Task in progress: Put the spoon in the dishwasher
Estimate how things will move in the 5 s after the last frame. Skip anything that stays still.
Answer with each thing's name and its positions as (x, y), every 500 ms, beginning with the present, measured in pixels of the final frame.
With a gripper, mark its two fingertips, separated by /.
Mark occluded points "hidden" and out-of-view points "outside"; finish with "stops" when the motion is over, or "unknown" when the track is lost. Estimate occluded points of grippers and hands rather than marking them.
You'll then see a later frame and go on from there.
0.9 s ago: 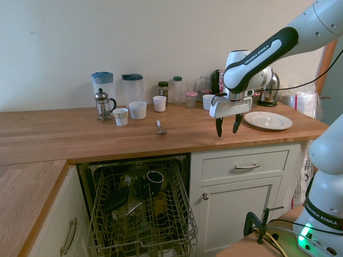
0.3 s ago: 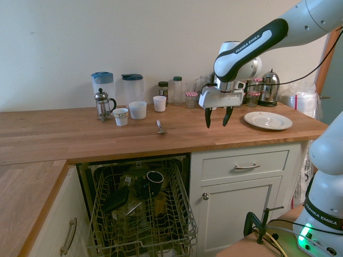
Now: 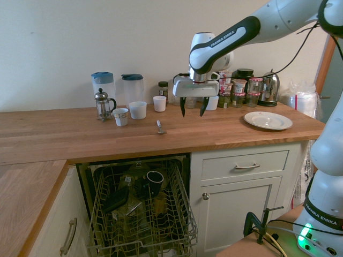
metal spoon: (160, 127) (160, 127) (160, 127) (160, 127) (160, 127) (160, 127) (160, 127) (161, 127) (160, 130) (157, 134) (161, 171)
white robot gripper with black fingers: (184, 117)/(201, 116) (163, 117)/(180, 116) (155, 123)/(171, 122) (152, 128)/(168, 127) (152, 128)/(168, 127) (152, 130)/(164, 128) (157, 129)/(162, 128) (160, 128)/(163, 128) (158, 129)/(161, 129) (155, 130)/(159, 130) (159, 164)/(163, 164)

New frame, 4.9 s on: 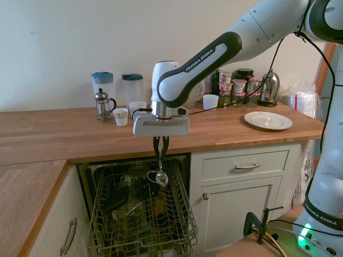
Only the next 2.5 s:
metal spoon: (161, 168) (162, 180) (163, 202) (167, 212) (165, 218) (162, 224)
white robot gripper with black fingers: (159, 161)/(162, 161) (160, 172)/(164, 172) (161, 195)/(166, 195) (164, 206)/(169, 206) (162, 212)/(167, 211) (160, 217)/(165, 216)

